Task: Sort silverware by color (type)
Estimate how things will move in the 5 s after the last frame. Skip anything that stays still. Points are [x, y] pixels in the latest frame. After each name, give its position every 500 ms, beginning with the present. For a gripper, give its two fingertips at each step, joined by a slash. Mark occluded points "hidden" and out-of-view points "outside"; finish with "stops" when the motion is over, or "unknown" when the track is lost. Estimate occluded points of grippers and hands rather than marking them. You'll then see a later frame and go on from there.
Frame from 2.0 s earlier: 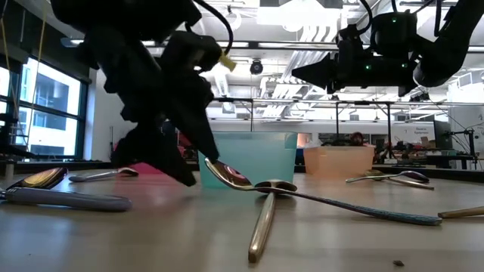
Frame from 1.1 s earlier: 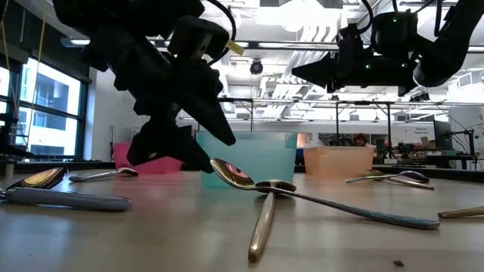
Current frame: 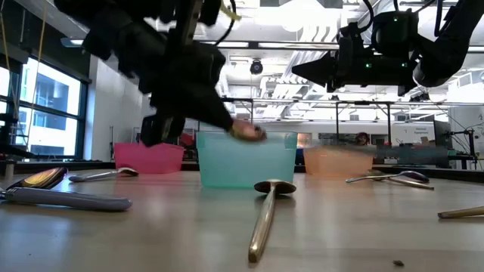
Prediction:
iridescent spoon with textured handle: [333, 147] [302, 144] [272, 141] [248, 138] hidden hidden hidden hidden hidden hidden hidden
robot's left gripper: [230, 124]/[230, 123] [211, 80]/[212, 80] [221, 95]/[221, 95] [230, 125]/[230, 125] [239, 127]/[240, 125] [246, 121]/[246, 120] [238, 88]/[238, 88] [217, 100]/[217, 100] [200, 112]/[200, 112] [200, 107]/[200, 107] [200, 106]/[200, 106]
robot's right gripper: [292, 70]/[292, 70] [291, 69]/[291, 69] [291, 72]/[291, 72] [292, 78]/[292, 78] [292, 79]/[292, 79] [292, 81]/[292, 81] [296, 107]/[296, 107] [291, 121]/[291, 121] [311, 135]/[311, 135] [329, 127]/[329, 127] [328, 128]/[328, 128]

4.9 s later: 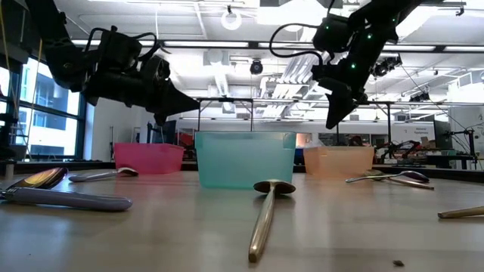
iridescent purple spoon: [389, 177] [389, 177] [389, 177] [389, 177] [389, 177] [386, 168] [380, 154] [374, 139] [315, 140] [256, 141] hidden
robot's left gripper: [200, 106]/[200, 106] [200, 106]/[200, 106] [200, 107]/[200, 107] [200, 108]/[200, 108] [200, 108]/[200, 108] [200, 109]/[200, 109] [198, 113]/[198, 112] [198, 115]/[198, 115] stops
robot's right gripper: [328, 128]/[328, 128] [323, 123]/[323, 123] [332, 118]/[332, 118] [360, 129]/[362, 131] [402, 166]/[395, 164] [403, 183]/[396, 180] [402, 184]/[402, 184] [371, 140]/[371, 140] [260, 100]/[260, 100] [255, 140]/[255, 140] [257, 157]/[259, 158]

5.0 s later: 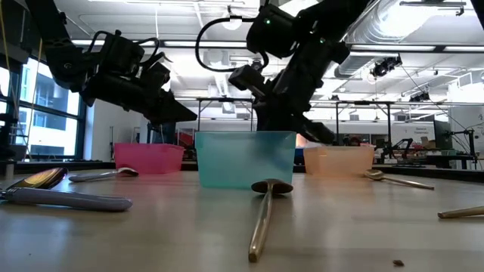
gold spoon: [475, 212] [475, 212] [475, 212] [475, 212] [475, 212] [465, 205] [390, 141] [315, 88] [264, 73] [213, 59] [211, 55]
robot's left gripper: [197, 118]/[197, 118] [197, 118]/[197, 118] [197, 118]/[197, 118] [195, 125]/[195, 125] [195, 125]/[195, 125] [194, 126]/[194, 126] [193, 127]/[193, 127] [197, 119]/[197, 118] [204, 103]/[204, 99] [211, 87]/[211, 76] [219, 70]/[219, 60]
robot's right gripper: [257, 157]/[259, 158] [254, 113]/[259, 118] [346, 115]/[348, 119] outside/[472, 128] outside outside [435, 137]/[435, 137] [292, 84]/[292, 84] [233, 55]/[233, 55] [212, 58]/[212, 58] [207, 56]/[207, 56]

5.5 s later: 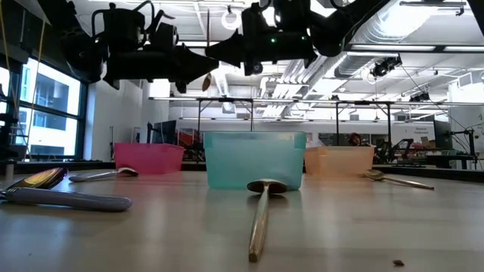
gold spoon: [208, 51] [189, 76] [165, 106] [155, 128] [155, 145] hidden hidden hidden hidden hidden hidden
robot's left gripper: [219, 65]/[219, 64] [214, 72]/[214, 72] [172, 109]/[172, 109] [150, 147]/[150, 147] [146, 156]/[147, 156] [145, 153]/[148, 153] [167, 112]/[168, 112] [170, 96]/[170, 96] [138, 76]/[136, 74] [55, 131]/[24, 124] [70, 182]/[38, 187]
robot's right gripper: [207, 50]/[207, 50] [225, 51]/[227, 54] [241, 76]/[241, 76] [251, 91]/[251, 91] [251, 91]/[251, 91] [251, 91]/[251, 91] [258, 78]/[258, 78] [271, 79]/[271, 79] [270, 66]/[270, 66] [270, 59]/[270, 59] [270, 68]/[270, 68]

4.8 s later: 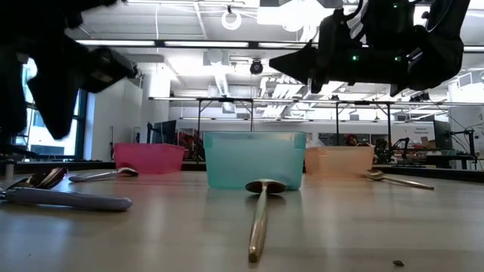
gray-handled silver spoon: [53, 198] [68, 196] [126, 139] [185, 81] [216, 54] [220, 49] [217, 49] [220, 53] [274, 91] [322, 136] [337, 161]
iridescent gold-purple spoon: [35, 181] [35, 181] [28, 181] [21, 181] stops
robot's left gripper: [66, 139]/[29, 135] [72, 200]/[45, 206] [55, 179]/[48, 179] [171, 77]/[169, 76] [224, 65]/[224, 64] [222, 45]/[222, 44] [219, 51]/[219, 50] [217, 51]/[217, 46] [208, 75]/[208, 70] [205, 79]/[206, 75] [205, 80]/[206, 76]
robot's right gripper: [270, 63]/[270, 63] [270, 68]/[270, 68] [269, 69]/[269, 69] [270, 67]/[270, 67] [246, 79]/[248, 83] [226, 54]/[232, 64] [208, 56]/[210, 60] [216, 67]/[216, 67] [268, 87]/[268, 87] [326, 141]/[326, 141] [329, 142]/[329, 142]

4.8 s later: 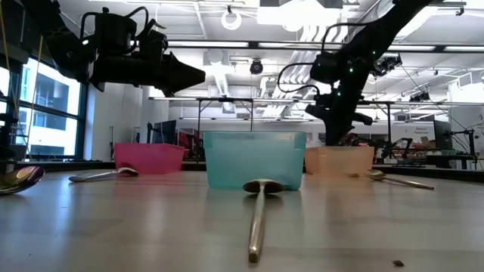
gray-handled silver spoon: [335, 156] [340, 168] hidden hidden hidden hidden hidden hidden hidden hidden hidden
gold spoon: [398, 181] [398, 181] [398, 181] [398, 181] [397, 181] [396, 181] [366, 165] [320, 111] [286, 51] [284, 40] [278, 39]
robot's left gripper: [205, 79]/[206, 75] [205, 82]/[205, 78] [205, 85]/[205, 81] [205, 87]/[205, 84] [204, 89]/[205, 85] [204, 90]/[205, 86] [204, 90]/[205, 86] [208, 86]/[208, 76] [245, 58]/[243, 44] [286, 44]/[286, 28] [291, 25]/[291, 24]
robot's right gripper: [328, 146]/[328, 146] [329, 145]/[333, 145] [337, 128]/[337, 128] [374, 129]/[379, 129] [389, 171]/[399, 171] [376, 180]/[384, 181] [355, 174]/[355, 174] [289, 92]/[289, 92] [279, 32]/[279, 32] [279, 18]/[279, 18] [280, 7]/[280, 7]

